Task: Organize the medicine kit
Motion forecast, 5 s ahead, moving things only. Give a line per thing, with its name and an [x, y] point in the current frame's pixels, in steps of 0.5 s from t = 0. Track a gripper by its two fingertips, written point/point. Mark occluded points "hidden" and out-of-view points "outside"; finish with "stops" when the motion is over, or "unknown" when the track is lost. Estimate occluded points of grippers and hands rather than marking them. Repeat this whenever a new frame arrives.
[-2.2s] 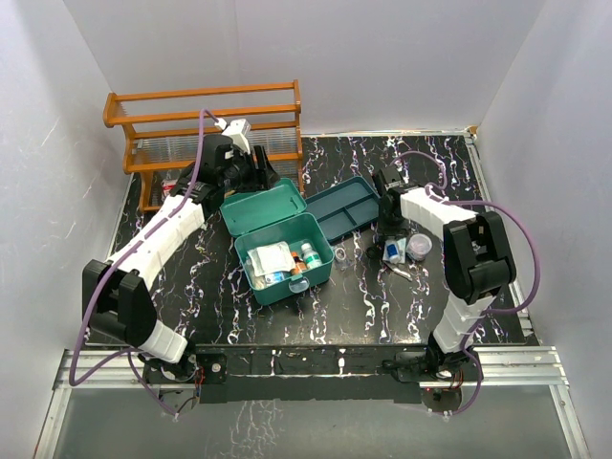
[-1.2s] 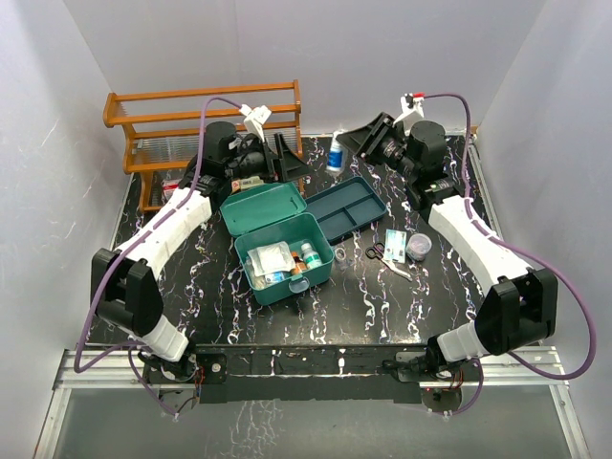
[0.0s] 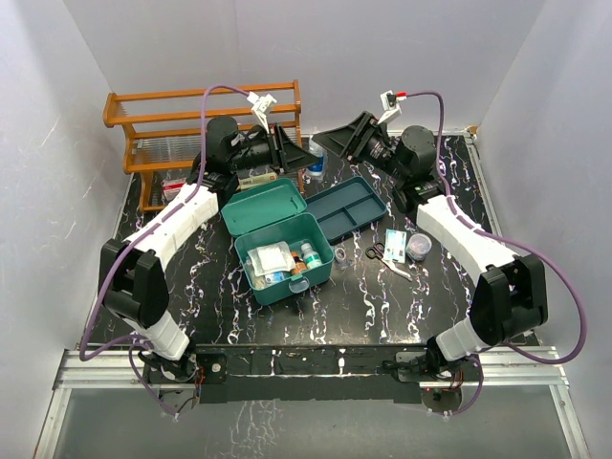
white tube with blue label: [316, 159] [307, 195] [302, 224] [301, 231] [300, 234] [297, 239] stops
robot's left gripper: [317, 158]/[319, 160] [308, 196]/[313, 201] [299, 223]/[303, 228] [298, 231]/[302, 236] [296, 237]/[300, 242] [286, 239]/[290, 244] [287, 237]/[294, 247] [289, 238]/[293, 243] [286, 240]/[290, 245] [288, 227]/[295, 236] [268, 195]/[288, 206]
robot's right gripper: [314, 135]/[322, 138] [345, 145]/[361, 154] [349, 174]/[367, 183] [350, 185]/[369, 194] [350, 185]/[369, 194] [351, 185]/[369, 194] [350, 185]/[369, 194] [350, 186]/[369, 195] [350, 186]/[369, 195] [351, 186]/[370, 195] [371, 194]/[391, 204]

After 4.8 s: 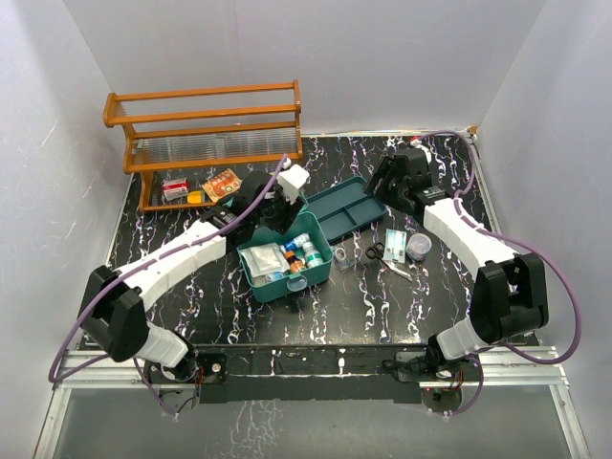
clear tape roll: [341, 257] [341, 257] [341, 257] [341, 257] [342, 257] [344, 249] [346, 234] [354, 218] [355, 215] [360, 212] [370, 206]
robot's left gripper: [279, 206]/[293, 217] [250, 193]/[278, 197] [223, 195]/[251, 188] [230, 195]/[256, 187] [230, 193]/[256, 185] [229, 193]/[256, 185] [228, 193]/[255, 184] stops
robot's right gripper: [365, 188]/[385, 198] [376, 214]/[394, 222] [346, 246]/[359, 248] [342, 246]/[350, 247] [343, 253]/[350, 253] [345, 253]/[347, 253] [352, 236]/[354, 236] [366, 207]/[368, 208] [367, 212]/[369, 213] [378, 214]/[380, 215] [380, 204]/[386, 209]

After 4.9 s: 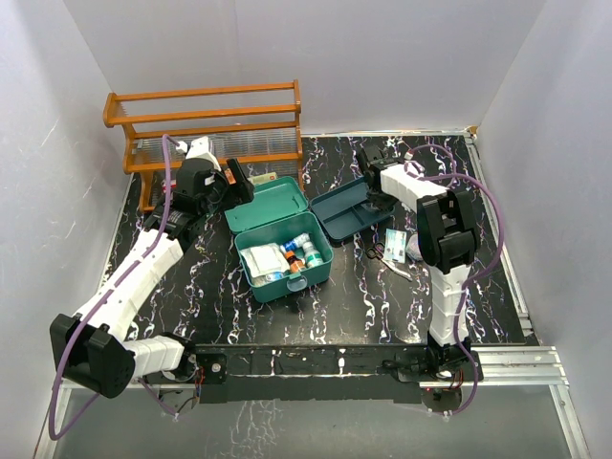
flat light blue packet: [395, 246] [395, 246] [395, 246] [395, 246] [395, 246] [395, 246] [396, 245] [393, 244] [376, 234] [349, 217] [344, 220]
robot's right gripper: [381, 205]/[387, 210] [375, 199]/[380, 203] [368, 203]/[371, 205] [365, 204]/[371, 208] [376, 202]/[393, 210] [384, 241]/[398, 246] [385, 237]/[395, 240] [390, 236]/[392, 236] [378, 219]/[380, 220] [355, 200]/[357, 202] [351, 209]/[353, 211]

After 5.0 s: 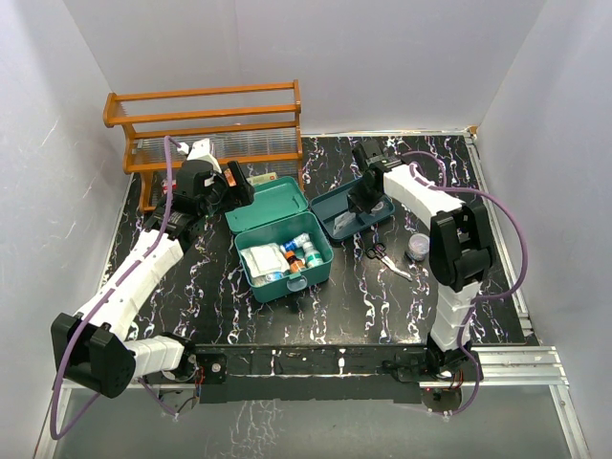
clear tape roll: [374, 207] [374, 207] [374, 207] [374, 207] [374, 207] [374, 207] [374, 207] hidden hidden hidden [378, 194]
flat light blue packet: [344, 221] [348, 223] [341, 222] [341, 223] [342, 224] [343, 226] [343, 226] [346, 225] [355, 224] [364, 222] [364, 222]
robot's right gripper: [352, 210]/[354, 211] [355, 213]/[356, 215] [342, 201]/[351, 208] [344, 207]/[347, 209] [345, 217]/[348, 218] [349, 214]/[355, 216] [359, 216]/[371, 221] [363, 225]/[373, 229] [377, 220]/[382, 222] [381, 215]/[392, 216] [385, 228]/[403, 232]

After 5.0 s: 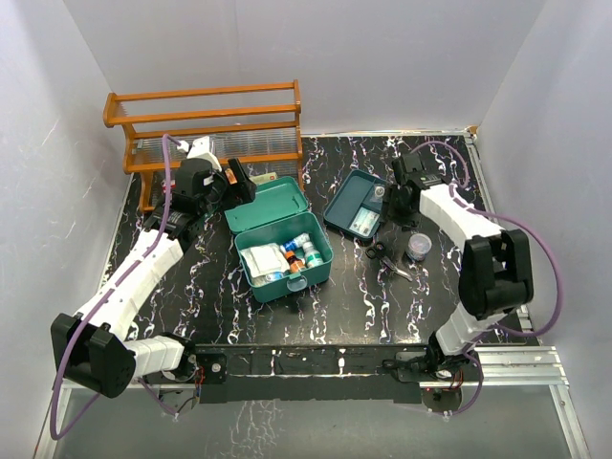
black-handled scissors: [387, 261] [387, 261] [386, 262] [383, 268] [379, 269] [378, 268] [377, 260] [363, 223] [346, 208] stops
robot's right gripper: [385, 226]/[403, 230] [378, 251]/[395, 255] [371, 260]/[389, 264] [370, 267]/[386, 268] [369, 260]/[380, 260] [370, 257]/[378, 257] [374, 246]/[382, 247] [360, 202]/[368, 205] [348, 190]/[354, 195] [352, 185]/[356, 188] [344, 189]/[354, 194]

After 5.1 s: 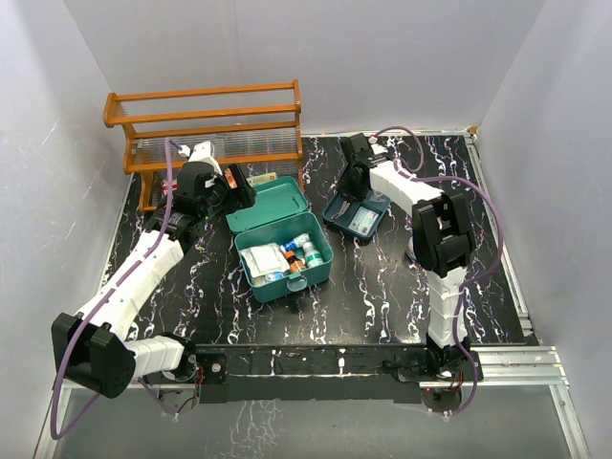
dark teal divided tray: [359, 205] [359, 205] [359, 205] [359, 205] [359, 205] [360, 205] [363, 203] [369, 199] [377, 193] [397, 175] [395, 183]
flat light blue packet: [364, 222] [364, 222] [364, 222] [364, 222] [364, 222] [365, 222] [370, 221] [378, 216] [387, 209] [406, 199] [404, 204]
black-handled scissors: [345, 204] [344, 202] [344, 202] [344, 203] [344, 203] [345, 203] [346, 205] [352, 200] [360, 192] [378, 177] [374, 186]
white gauze packet: [264, 260] [264, 260] [264, 260] [264, 260] [264, 260] [264, 260] [264, 260] [275, 263] [285, 266] [291, 266] [295, 264]
white bottle with green label: [312, 254] [312, 254] [312, 254] [312, 254] [312, 254] [312, 254] [312, 254] [318, 252] [324, 248] [319, 237] [316, 230]
brown bottle with orange label: [295, 262] [295, 262] [295, 262] [295, 262] [295, 262] [295, 262] [295, 262] [304, 262] [312, 261] [313, 252] [313, 246]
robot's left gripper: [226, 199]/[253, 191] [226, 199]/[254, 191] [225, 197]/[253, 189] [225, 199]/[254, 195] [241, 203]/[268, 206] [245, 203]/[271, 208] [250, 205]/[274, 214] [261, 224]/[270, 229] [272, 233]/[277, 235] [265, 243]/[270, 242] [265, 245]/[282, 240]
robot's right gripper: [343, 193]/[352, 198] [344, 201]/[350, 204] [348, 194]/[353, 196] [356, 199]/[364, 201] [359, 205]/[366, 208] [360, 208]/[363, 209] [363, 208]/[365, 208] [372, 197]/[375, 197] [379, 194]/[382, 195] [399, 179]/[401, 180] [393, 186]/[395, 187]

